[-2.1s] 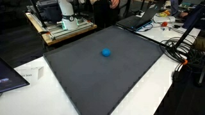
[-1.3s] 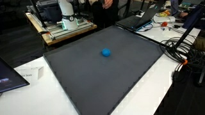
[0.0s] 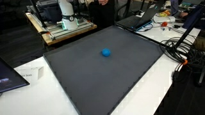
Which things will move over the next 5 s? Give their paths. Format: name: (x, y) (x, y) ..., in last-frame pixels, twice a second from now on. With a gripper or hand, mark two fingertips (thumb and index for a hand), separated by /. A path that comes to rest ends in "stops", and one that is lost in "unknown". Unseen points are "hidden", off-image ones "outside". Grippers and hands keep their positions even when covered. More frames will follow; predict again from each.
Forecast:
thin white pen: hidden hidden hidden hidden hidden (108, 1) (108, 1) (113, 2) (119, 6) (119, 17) (119, 27)
human hand on the right: (99, 1)/(100, 4) (99, 1)/(101, 3) (99, 1)/(100, 3) (109, 4)/(110, 7) (120, 7)/(120, 11) (123, 4)/(123, 8) (119, 3)/(119, 6) (120, 2)/(120, 5) (122, 3)/(123, 6) outside outside
gripper: outside outside outside outside outside outside outside outside outside (122, 11)/(123, 11) (119, 24)/(121, 24)

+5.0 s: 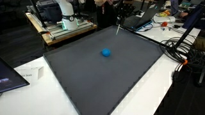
thin white pen: (119, 27) (116, 31) (113, 35) (112, 37) (113, 38) (114, 39) (114, 44) (112, 48) stops
gripper: (119, 24)/(121, 24) (115, 30)/(117, 30) (112, 33)/(114, 33) (113, 34)/(115, 34) (113, 34)/(115, 35) (114, 35)/(116, 35) (116, 40)/(118, 41) (114, 45)/(115, 46) (113, 46)/(114, 47) (113, 47)/(114, 48) (115, 45)/(116, 46)

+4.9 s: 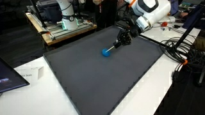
thin white pen: (111, 48) (111, 48) (111, 50) (112, 51) (112, 52) (111, 53) (111, 54) (112, 53) (111, 52) (108, 50) (106, 48)
gripper: (114, 45)/(115, 46) (113, 45)/(115, 46) (114, 47)/(115, 47) (115, 48)/(117, 48) (111, 50)/(113, 50) (108, 51)/(110, 51) (107, 53)/(109, 52) (108, 53)/(109, 52) (108, 53)/(110, 52) (106, 50)/(108, 49) (103, 46)/(105, 45)

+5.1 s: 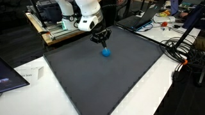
thin white pen: (105, 48) (103, 46) (102, 41) (104, 32) (108, 22) (109, 27) (112, 36) (112, 43) (112, 45) stops
gripper: (103, 46)/(105, 45) (101, 43)/(103, 42) (100, 38)/(102, 37) (103, 27)/(105, 27) (108, 17)/(110, 17) (110, 23)/(112, 24) (113, 33)/(114, 33) (113, 40)/(114, 41) (113, 42)/(114, 42) stops

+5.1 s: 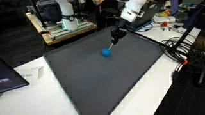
thin white pen: (112, 45) (114, 41) (115, 38) (118, 40) (119, 43) (118, 48) (116, 50) (116, 51) (116, 52) (114, 52) (113, 52)
gripper: (113, 43)/(114, 43) (116, 38)/(118, 38) (116, 33)/(117, 34) (120, 34)/(121, 34) (122, 40)/(122, 40) (121, 44)/(122, 45) (119, 47)/(119, 48) (120, 48)/(120, 49) (118, 50)/(119, 51) (116, 49)/(117, 49) (115, 50)/(116, 50)

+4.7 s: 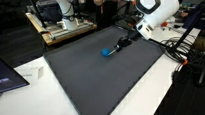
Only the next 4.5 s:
thin white pen: (113, 51) (113, 52) (113, 53) (114, 57) (113, 59) hidden hidden (108, 57) (107, 56) (106, 55)
gripper: (116, 50)/(117, 50) (115, 50)/(116, 50) (114, 52)/(116, 52) (115, 55)/(116, 55) (113, 59)/(115, 58) (110, 57)/(112, 56) (107, 57)/(109, 56) (105, 56)/(107, 55) (104, 55)/(105, 54) (103, 54)/(104, 53)

